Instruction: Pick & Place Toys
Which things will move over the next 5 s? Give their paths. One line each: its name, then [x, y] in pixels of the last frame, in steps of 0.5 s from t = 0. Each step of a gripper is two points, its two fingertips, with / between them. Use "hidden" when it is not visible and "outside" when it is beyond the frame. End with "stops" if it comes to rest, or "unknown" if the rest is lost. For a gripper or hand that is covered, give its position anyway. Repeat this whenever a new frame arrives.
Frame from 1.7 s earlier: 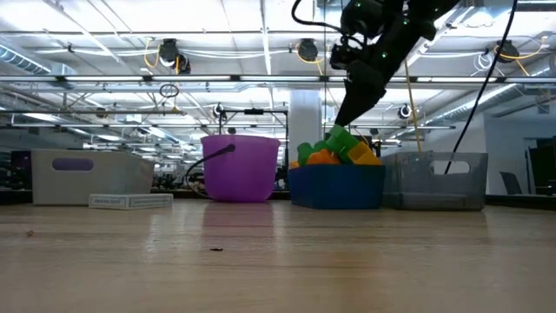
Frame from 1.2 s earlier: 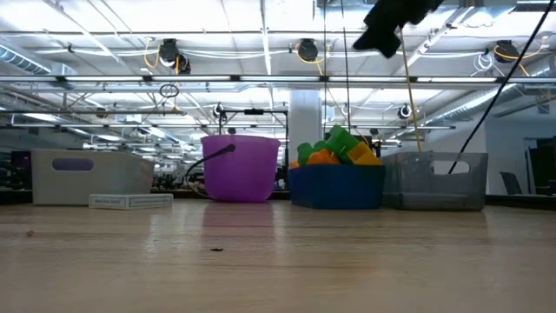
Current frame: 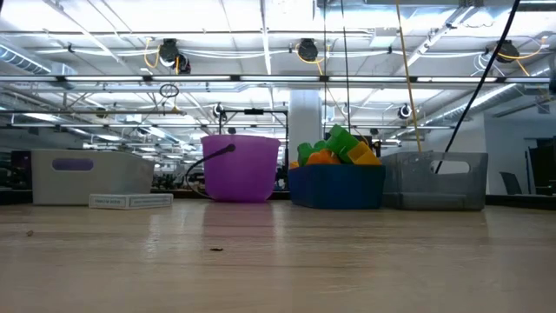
pale blue toy brick: hidden hidden hidden [473, 51] [393, 34] [375, 42] [368, 38] [359, 54] [350, 84] [341, 115] [333, 129]
robot's left gripper: outside outside outside outside [344, 6]/outside [361, 49]/[376, 20] [362, 42]/[368, 31] [361, 39]/[364, 32] [321, 89]/[325, 87] [332, 118]/[335, 117] [334, 122]/[337, 121]
robot's right gripper: outside outside outside [452, 35]/[441, 46] [385, 34]/[385, 38] [367, 44]/[369, 47] [360, 36]/[361, 40] [359, 21]/[363, 30] [382, 4]/[386, 18] [386, 15]/[389, 27] [388, 17]/[391, 29]

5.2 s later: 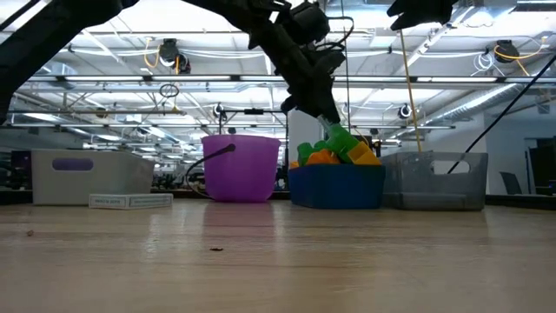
pale blue toy brick: [331, 130] [331, 133] [296, 164] [247, 196] [237, 203] [237, 203] [237, 203] [237, 203] [237, 203] [242, 196] [264, 163]
robot's left gripper: [334, 123]/[337, 121] [334, 125]/[339, 122] [332, 128]/[341, 120] [329, 126]/[338, 118] [261, 122]/[265, 116] [237, 150]/[238, 146] [240, 169]/[241, 168] [247, 169]/[247, 170] [246, 187]/[246, 190] [244, 201]/[245, 208] [243, 206]/[245, 207]

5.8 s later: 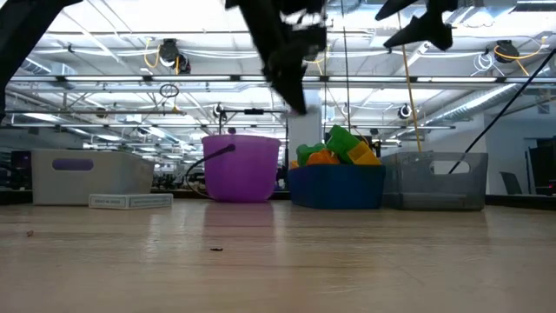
pale blue toy brick: [300, 110] [318, 62] [324, 53] [325, 51] [329, 60] [338, 100] [339, 119] [340, 130] [343, 135] [344, 136] [342, 140]
robot's left gripper: [298, 121]/[300, 120] [319, 61]/[321, 63] [326, 53]/[328, 55] [331, 51]/[333, 52] [317, 12]/[323, 4] outside outside outside stops
robot's right gripper: [378, 21]/[386, 44] [352, 39]/[362, 68] [329, 37]/[335, 66] [330, 51]/[332, 58] [330, 50]/[331, 55] [338, 87]/[339, 91] [338, 115]/[340, 118] [341, 124]/[344, 127] [344, 129]/[347, 132] [347, 133]/[351, 137] [342, 123]/[349, 131]

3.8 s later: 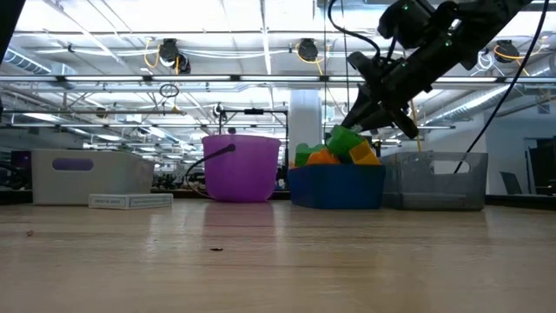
pale blue toy brick: [343, 135] [344, 136] [344, 136] [341, 145] stops
white playing card box: [130, 202] [130, 202] [130, 202] [130, 202] [130, 202] [130, 202] [130, 202] [130, 202] [130, 202] [138, 202] [169, 205]
robot's left gripper: outside outside outside outside [284, 9]/outside [197, 122]/[207, 114] [141, 157]/[157, 159] [141, 174]/[157, 177] [142, 184]/[157, 187] [144, 196]/[160, 199] [192, 181]/[210, 170]
robot's right gripper: [344, 128]/[346, 131] [348, 134]/[352, 138] [346, 131]/[352, 137] [341, 101]/[347, 110] [341, 65]/[345, 75] [340, 52]/[343, 65] [340, 53]/[343, 65] [340, 53]/[344, 65] [341, 56]/[345, 68] stops

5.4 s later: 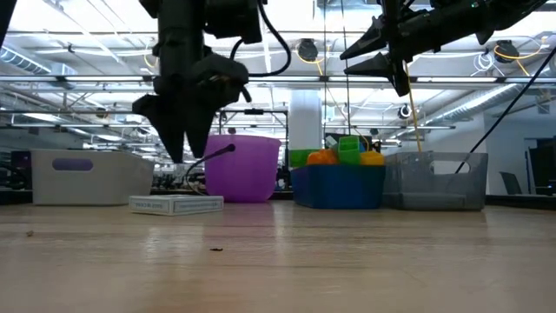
white playing card box: [176, 205] [176, 205] [176, 205] [176, 205] [176, 205] [164, 183] [168, 179] [191, 134] [248, 16] [274, 3] [290, 0]
robot's left gripper: [176, 160]/[195, 155] [170, 160]/[190, 156] [169, 165]/[208, 159] [171, 165]/[208, 161] [163, 187]/[199, 192] [163, 198]/[197, 206] [172, 206]/[196, 209] [195, 164]/[201, 162] [268, 17]/[271, 8] [294, 8]/outside outside
robot's right gripper: [342, 59]/[345, 71] [342, 59]/[345, 71] [342, 59]/[345, 71] [342, 59]/[345, 71] [343, 62]/[347, 74] [344, 61]/[347, 74] [344, 61]/[347, 73] [342, 57]/[345, 69] [326, 0]/[324, 17] outside outside/[308, 1]

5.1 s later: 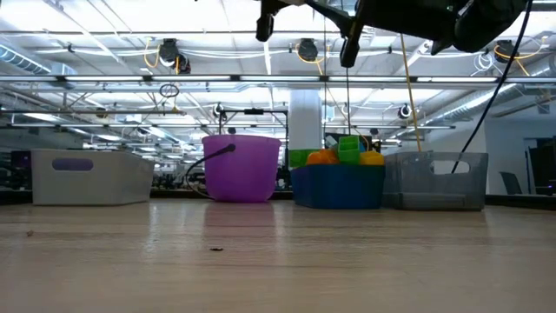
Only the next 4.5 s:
white playing card box: [293, 0] hidden [300, 0] hidden [378, 82] [414, 138] [417, 173] [417, 185] [419, 190] [420, 195]
robot's right gripper: outside/[307, 4] outside/[308, 8] outside/[309, 2] outside [376, 73]/[378, 79] [419, 127]/[423, 130] [415, 156]/[419, 159] [408, 146]/[422, 158] [407, 103]/[417, 117] [414, 48]/[419, 63]

